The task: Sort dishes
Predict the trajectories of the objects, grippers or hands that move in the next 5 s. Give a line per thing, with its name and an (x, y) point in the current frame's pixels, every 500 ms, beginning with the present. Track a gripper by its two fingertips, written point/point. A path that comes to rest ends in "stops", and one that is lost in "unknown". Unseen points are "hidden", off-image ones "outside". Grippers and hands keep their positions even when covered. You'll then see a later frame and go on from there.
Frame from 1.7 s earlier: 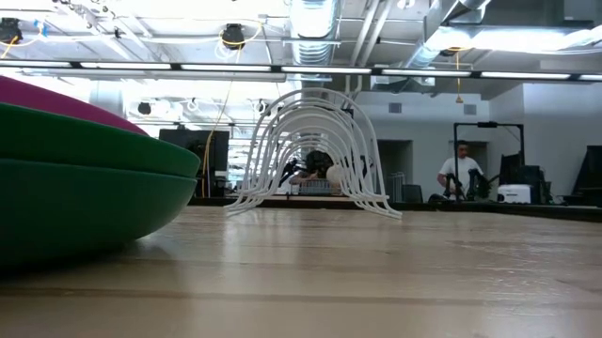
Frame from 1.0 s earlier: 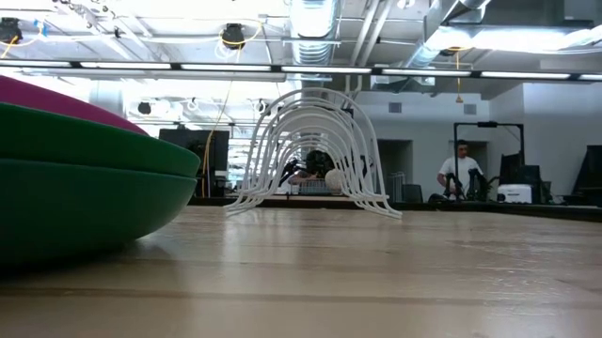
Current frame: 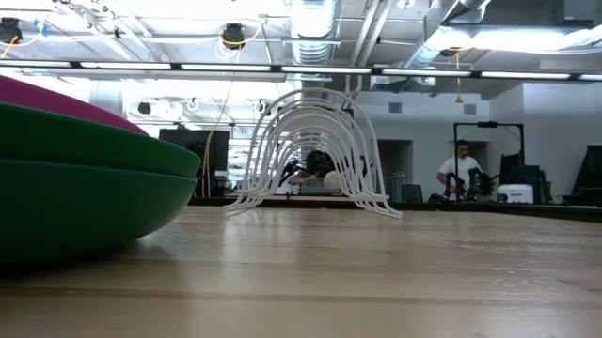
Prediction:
salmon plate: hidden hidden hidden hidden hidden hidden (312, 84) (311, 109) (314, 117) (316, 128) (318, 140)
robot's left gripper: outside outside outside outside outside (305, 16)/(306, 16) (305, 52)/(306, 52) (304, 77)/(305, 77) (308, 78)/(309, 78) (304, 89)/(306, 88) (312, 99)/(313, 99)

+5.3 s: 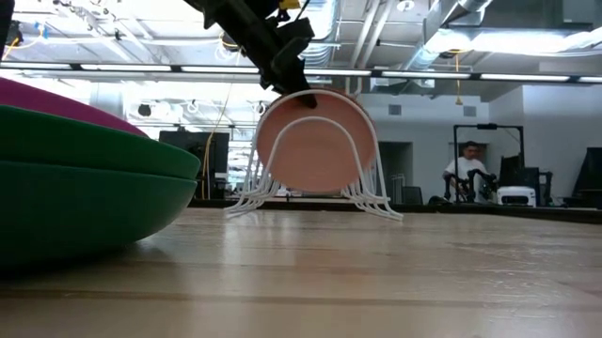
salmon plate: (316, 141) (315, 143) (315, 144) (317, 150) (322, 162) stops
robot's left gripper: (312, 100)/(313, 99) (313, 99)/(316, 98) (318, 94)/(321, 93) (316, 89)/(319, 88) (308, 44)/(311, 41) (274, 15)/(275, 10) (226, 13)/(226, 6) (201, 18)/(201, 13) (196, 23)/(195, 18) stops
robot's right gripper: outside outside outside outside outside outside outside outside (384, 58)/(384, 58) (385, 114)/(385, 114) (380, 136)/(380, 136)

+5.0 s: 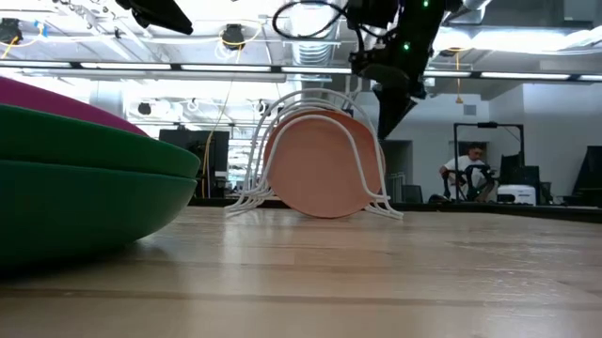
magenta plate: (39, 122) (39, 122) (39, 122) (39, 122) (39, 122) (39, 122) (39, 122) (39, 122) (39, 122) (39, 110) (39, 108)
robot's left gripper: (194, 26)/(193, 22) (194, 26)/(193, 22) (194, 26)/(193, 22) (194, 26)/(193, 22) (194, 26)/(193, 22) (163, 59)/(160, 52) (107, 101)/(100, 91) (18, 95)/outside (33, 141)/(9, 132) (44, 169)/(6, 165) (57, 174)/(31, 175)
robot's right gripper: (380, 136)/(380, 136) (376, 139)/(376, 139) (366, 136)/(367, 136) (372, 137)/(372, 137) (367, 101)/(367, 101) (361, 52)/(361, 52) (377, 24)/(378, 26) (381, 12)/(382, 15) stops

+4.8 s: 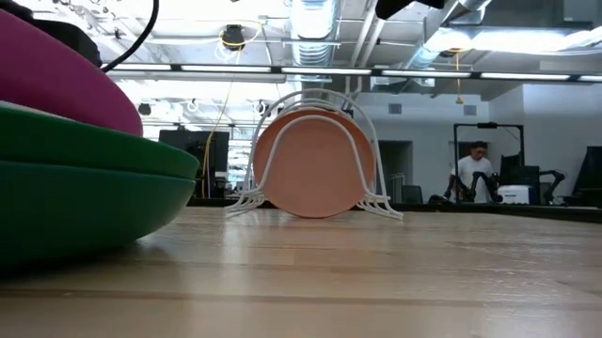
magenta plate: (39, 95) (38, 129) (41, 131) (43, 135) (43, 135) (43, 134) (39, 135) (40, 133) stops
robot's left gripper: (43, 182)/(5, 184) (64, 169)/(49, 171) (77, 165)/(66, 166) (73, 150)/(72, 150) (78, 147)/(77, 147) (89, 125)/(85, 124) (90, 124)/(84, 123) (90, 123)/(85, 122) (82, 115)/(77, 114) (73, 104)/(63, 102) (65, 108)/(52, 106)
robot's right gripper: (379, 13)/(379, 16) outside outside (34, 30)/(43, 47) outside outside outside/(0, 91) outside (12, 172)/(12, 172) stops

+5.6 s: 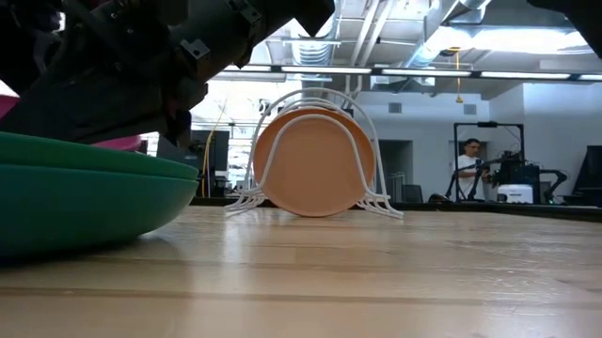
magenta plate: (42, 134) (76, 70) (151, 2) (175, 2) hidden hidden hidden hidden hidden (230, 38) (218, 21)
robot's left gripper: (54, 112)/(54, 112) (102, 44)/(102, 44) outside outside outside outside outside outside outside (208, 8)/(208, 8) outside
robot's right gripper: (12, 167)/(12, 167) (150, 38)/(151, 39) outside outside outside outside outside outside outside outside outside

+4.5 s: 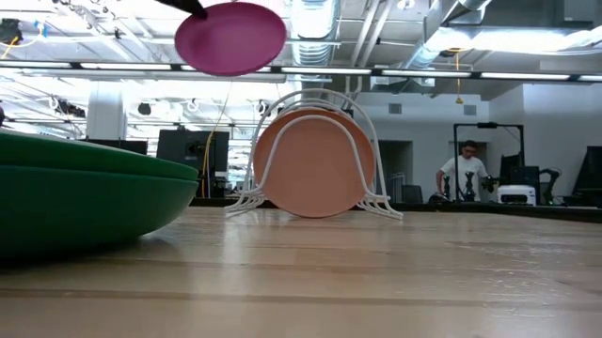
magenta plate: (230, 38) (218, 21) (214, 9) hidden hidden hidden hidden (215, 1) (227, 7) (225, 35) (236, 33)
robot's left gripper: (208, 8)/(208, 8) outside outside outside outside outside outside outside outside outside outside
robot's right gripper: outside outside outside outside outside outside outside outside outside (344, 31)/(347, 30) (318, 22)/(323, 22)

